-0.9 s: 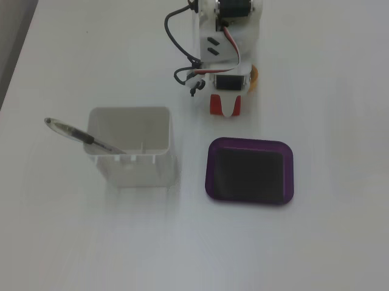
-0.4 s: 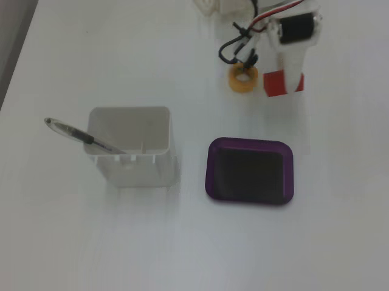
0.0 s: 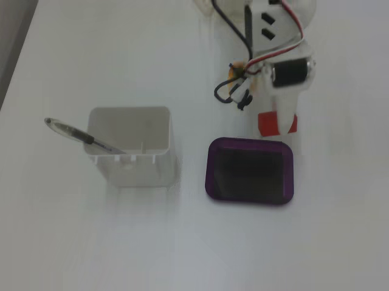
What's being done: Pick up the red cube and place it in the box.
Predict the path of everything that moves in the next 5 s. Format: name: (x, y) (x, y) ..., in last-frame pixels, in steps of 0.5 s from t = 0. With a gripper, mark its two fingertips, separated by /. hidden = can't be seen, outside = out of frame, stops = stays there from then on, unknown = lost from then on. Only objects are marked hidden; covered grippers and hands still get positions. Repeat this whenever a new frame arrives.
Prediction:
red cube: (277, 123) (238, 158) (240, 160) stops
gripper: (281, 121)/(283, 124) (244, 154)/(245, 158) (244, 153)/(245, 160) (246, 127)/(247, 143) (237, 61)/(237, 75) (213, 61)/(214, 70) (203, 68)/(202, 73) (205, 71)/(203, 74) (206, 68)/(206, 68) stops

